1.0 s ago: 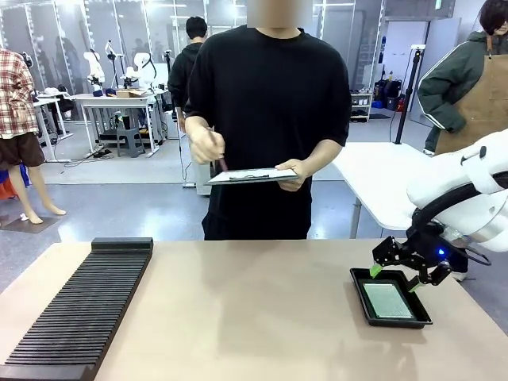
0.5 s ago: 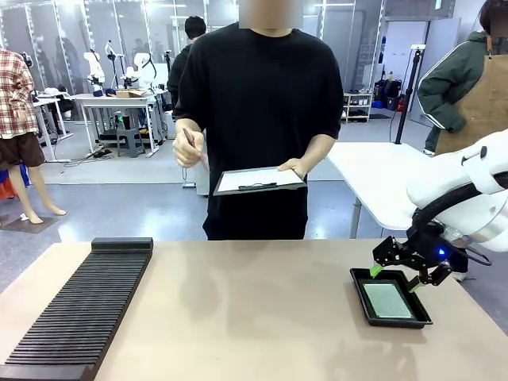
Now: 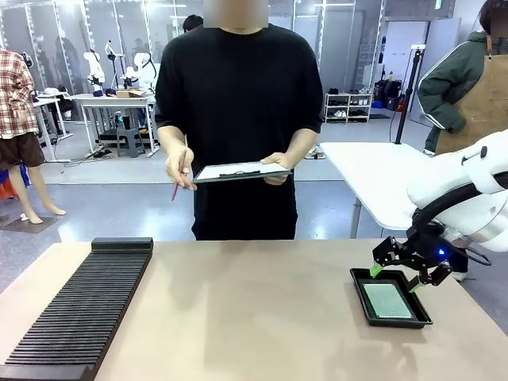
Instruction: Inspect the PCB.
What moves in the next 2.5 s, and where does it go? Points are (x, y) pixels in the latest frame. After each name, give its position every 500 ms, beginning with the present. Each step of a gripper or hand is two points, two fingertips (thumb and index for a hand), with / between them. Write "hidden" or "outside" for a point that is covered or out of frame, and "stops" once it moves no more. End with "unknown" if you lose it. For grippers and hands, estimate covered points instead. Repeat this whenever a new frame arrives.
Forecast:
red pen: (179, 175) (171, 179) (163, 182) (184, 178) (211, 173) (239, 167)
hand on the left: (186, 171)/(193, 187) (176, 173)/(182, 189) (167, 176)/(172, 191) (190, 173)/(190, 184) (220, 169)/(215, 175) (251, 165)/(240, 167)
hand on the right: (261, 161)/(265, 177) (260, 163)/(265, 179) (259, 164)/(264, 181) (263, 164)/(267, 181) (269, 164)/(270, 179) (275, 164)/(274, 178)
robot's right gripper: (406, 289)/(373, 274) (406, 289)/(373, 274) (416, 270)/(383, 252) (506, 221)/(477, 186) outside outside

